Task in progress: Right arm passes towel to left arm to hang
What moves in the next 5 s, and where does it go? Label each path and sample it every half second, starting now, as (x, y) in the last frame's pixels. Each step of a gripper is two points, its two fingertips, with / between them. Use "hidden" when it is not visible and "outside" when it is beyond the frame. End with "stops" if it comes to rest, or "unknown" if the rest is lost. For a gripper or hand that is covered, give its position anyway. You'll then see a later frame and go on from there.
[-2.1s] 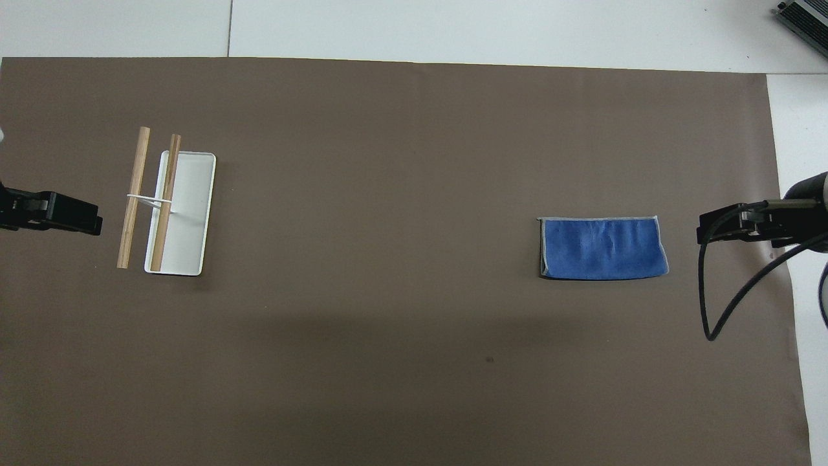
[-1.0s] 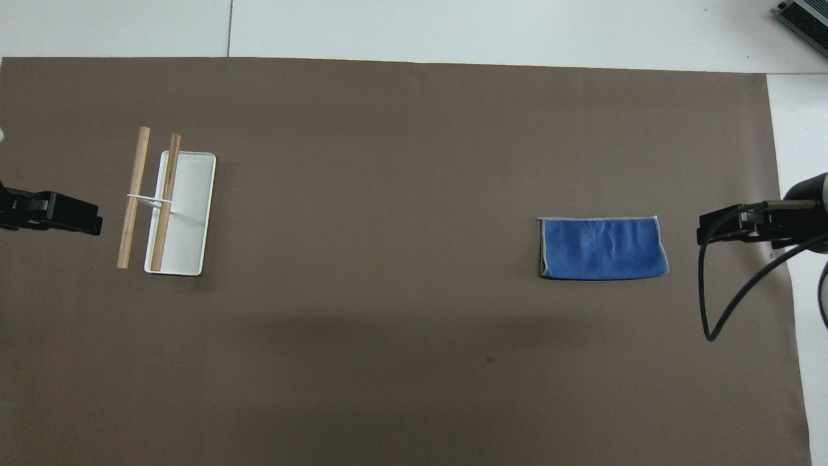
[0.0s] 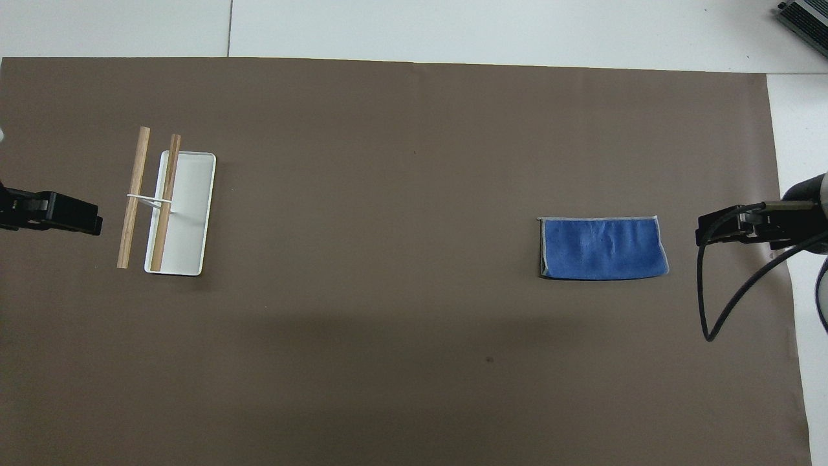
blue towel: (603, 247) (603, 247) (603, 247) (603, 247) (603, 247) (603, 247) (603, 247) (603, 247) (603, 244) (598, 243) (572, 226)
robot's right gripper: (772, 242)/(702, 238) (766, 241)/(697, 237) (724, 228)/(664, 227) (663, 226)/(613, 228) (630, 235)/(585, 237) (624, 239)/(581, 242) (622, 241)/(579, 243) (621, 242)/(578, 245) (610, 241)/(587, 242) (599, 242)/(597, 242) (582, 219)/(580, 220)

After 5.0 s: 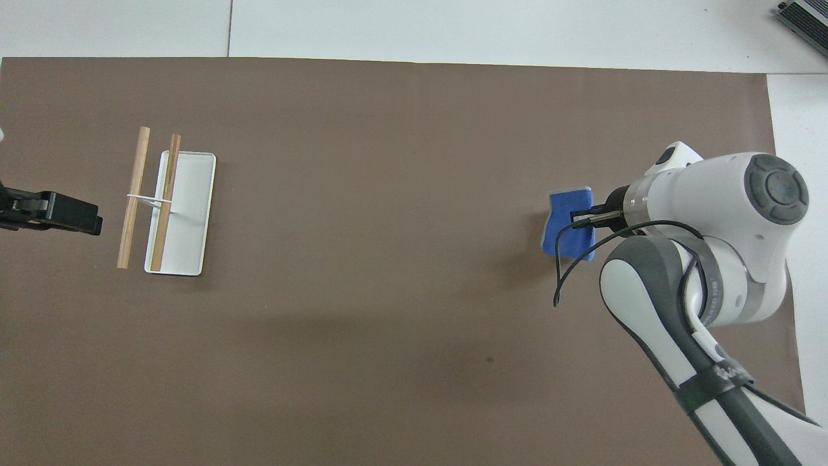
blue towel: (571, 225) (547, 201) (514, 202) (477, 194) (448, 190) (424, 194) stops
robot's left gripper: (95, 223)/(19, 218) (96, 228)/(20, 223) (126, 211)/(53, 212) (236, 183)/(179, 211) (310, 161)/(271, 215) (385, 164)/(364, 232) (402, 160)/(394, 232) (402, 143)/(401, 211) (406, 155)/(406, 190) (404, 169)/(404, 171) (403, 169)/(403, 170)
robot's right gripper: (581, 218)/(579, 219) (564, 195)/(562, 195) (527, 194)/(525, 194) (494, 183)/(493, 182) (470, 181)/(470, 179) (443, 183)/(443, 182) (439, 184)/(439, 182) (439, 183)/(439, 182) (440, 183)/(440, 182) (441, 183)/(441, 181) (452, 180)/(452, 169)

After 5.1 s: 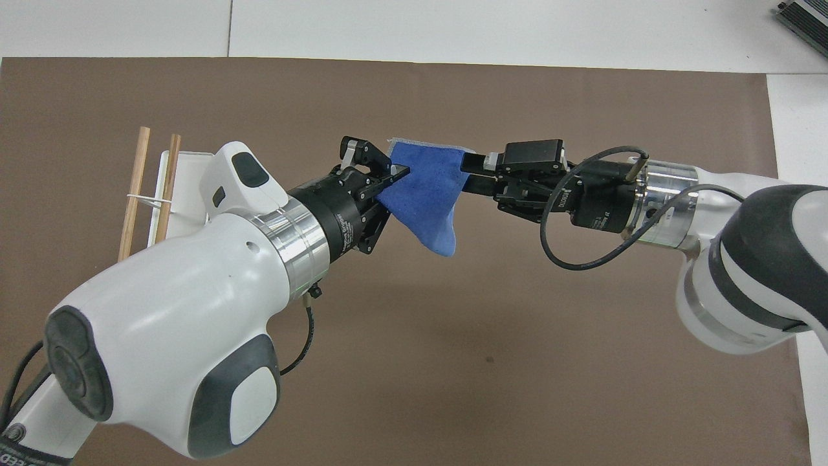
blue towel: (424, 194) (336, 193) (255, 181) (197, 184) (147, 182) (139, 186) (138, 190) (152, 191) (164, 192) stops
robot's left gripper: (403, 168)/(403, 170) (347, 141)/(347, 143) (241, 134)/(242, 136) (171, 140)/(171, 141) (110, 138)/(110, 139) (76, 145)/(77, 147) (57, 146)/(70, 173) (23, 147)/(45, 184) (27, 142)/(50, 194) (125, 145)/(119, 198) (207, 175)/(168, 214)
robot's right gripper: (463, 180)/(463, 163) (534, 195)/(511, 169) (635, 199)/(589, 192) (695, 190)/(635, 188) (760, 193)/(692, 190) (780, 210)/(712, 204) (786, 223)/(717, 216) stops

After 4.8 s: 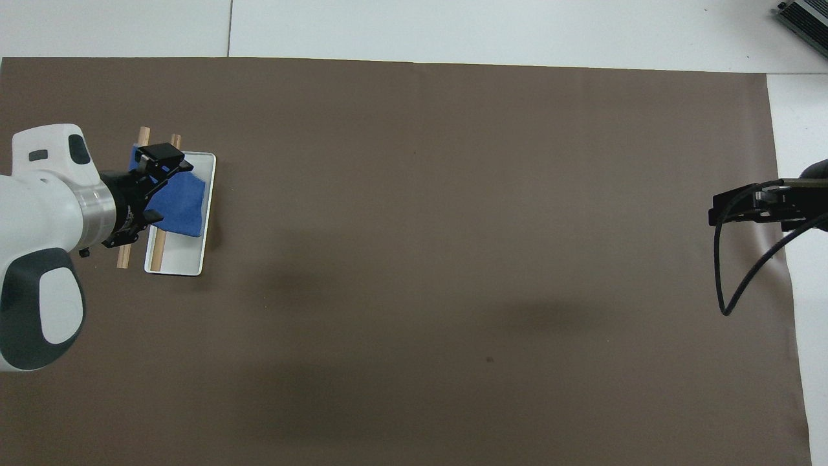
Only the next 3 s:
robot's left gripper: (185, 163)/(158, 210) (193, 178)/(138, 203) (171, 190)/(103, 193) (135, 198)/(61, 191) (111, 213)/(37, 202) (106, 224)/(31, 212) (104, 224)/(28, 213)

